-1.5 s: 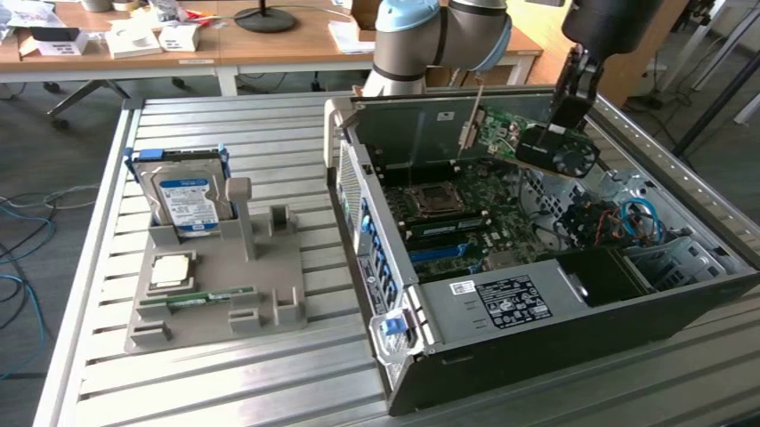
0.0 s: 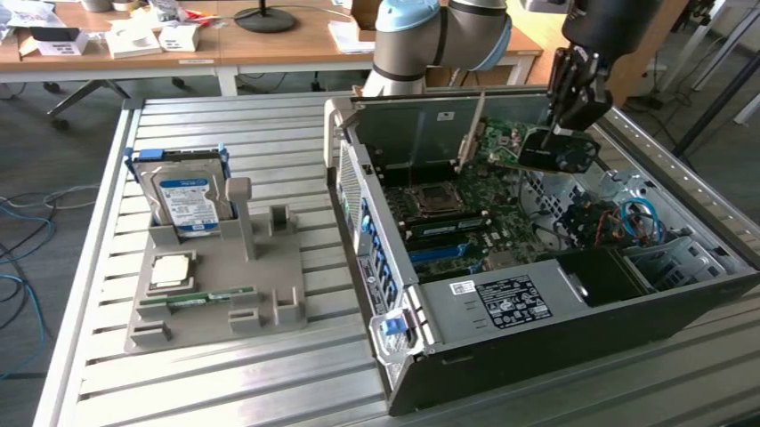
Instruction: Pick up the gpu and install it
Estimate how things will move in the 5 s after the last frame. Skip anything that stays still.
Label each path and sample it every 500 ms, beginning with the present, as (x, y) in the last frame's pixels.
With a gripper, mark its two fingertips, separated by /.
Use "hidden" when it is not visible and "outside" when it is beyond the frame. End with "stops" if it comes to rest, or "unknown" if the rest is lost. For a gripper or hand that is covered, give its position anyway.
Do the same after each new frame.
gripper: (548, 138)/(551, 146) (548, 139)/(552, 146) (548, 139)/(553, 147) (548, 139)/(554, 147) (548, 140)/(555, 147) (548, 140)/(555, 147) (548, 140)/(555, 147) (548, 140)/(555, 147) (545, 140)/(552, 148) (538, 141)/(545, 148) (532, 141)/(539, 149)

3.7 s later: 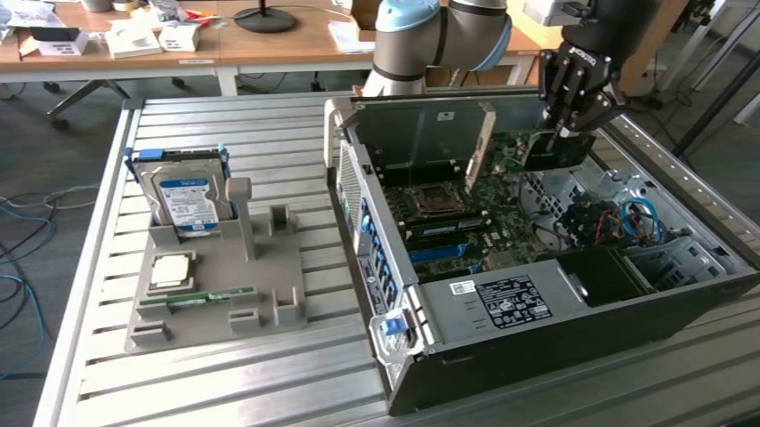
graphics card with black fan: (532, 149) (527, 150) (523, 151) (518, 152) (514, 153) (512, 154) (511, 155) (511, 157) (508, 161) (506, 166) (503, 171)
gripper: (547, 140)/(554, 147) (542, 140)/(550, 148) (536, 141)/(543, 149) (530, 141)/(537, 149) (529, 141)/(536, 149) (529, 141)/(536, 149) (529, 142)/(536, 149) (527, 145)/(534, 153) (525, 151)/(531, 159) (522, 157)/(528, 165) (520, 161)/(526, 169)

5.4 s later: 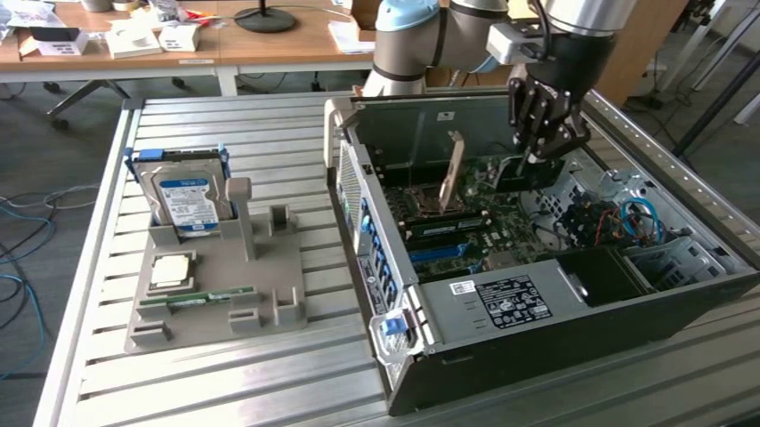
graphics card with black fan: (501, 174) (499, 175) (497, 177) (494, 178) (492, 179) (490, 181) (488, 183) (486, 186) (485, 189) stops
gripper: (518, 164)/(524, 172) (517, 166)/(523, 174) (517, 167)/(523, 175) (513, 167)/(519, 175) (508, 168)/(514, 176) (506, 169)/(512, 177) (505, 172)/(510, 180) (503, 176)/(509, 185) (501, 179)/(507, 188) (500, 182)/(506, 191) (499, 185)/(505, 193)

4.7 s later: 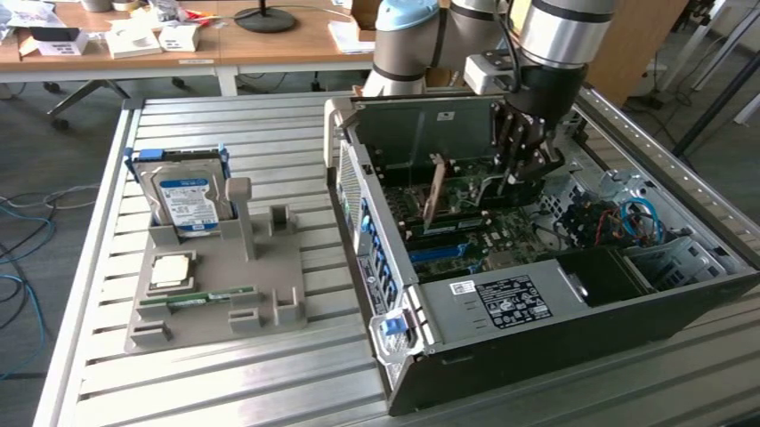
gripper: (500, 184)/(505, 192) (499, 186)/(504, 194) (498, 186)/(504, 194) (498, 185)/(503, 193) (498, 186)/(503, 195) (497, 190)/(503, 198) (496, 193)/(502, 201) (496, 194)/(501, 203) stops

